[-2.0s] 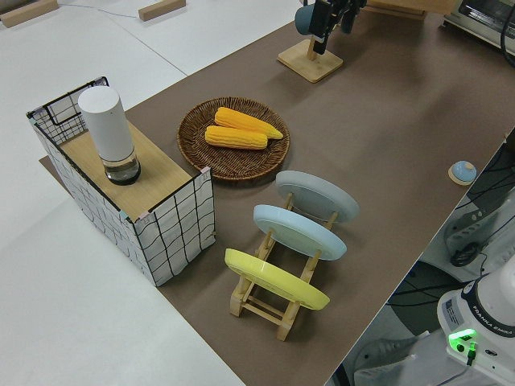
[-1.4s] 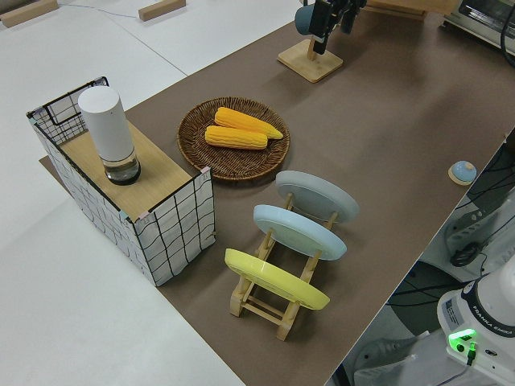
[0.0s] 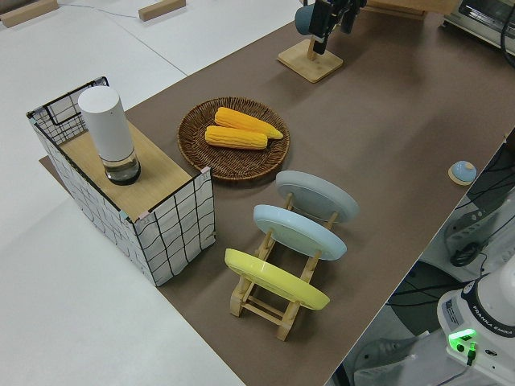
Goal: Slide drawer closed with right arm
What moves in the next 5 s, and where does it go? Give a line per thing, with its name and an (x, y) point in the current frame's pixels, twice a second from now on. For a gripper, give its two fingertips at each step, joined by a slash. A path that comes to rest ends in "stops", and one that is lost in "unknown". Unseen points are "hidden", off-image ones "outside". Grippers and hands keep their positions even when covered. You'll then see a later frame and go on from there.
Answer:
right gripper: outside outside outside outside (441, 23)/(445, 24) (437, 23)/(440, 25) (432, 23)/(435, 25) (427, 16)/(430, 18) (422, 12)/(426, 13) (419, 10)/(423, 11) (415, 7)/(418, 8)

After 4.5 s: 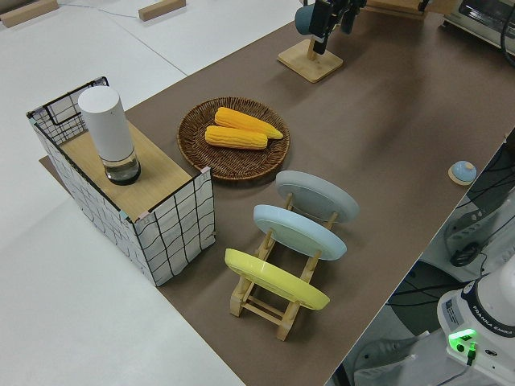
right gripper: (419, 10)/(422, 11) (414, 7)/(417, 8) (409, 4)/(412, 5) outside outside outside outside outside outside outside outside

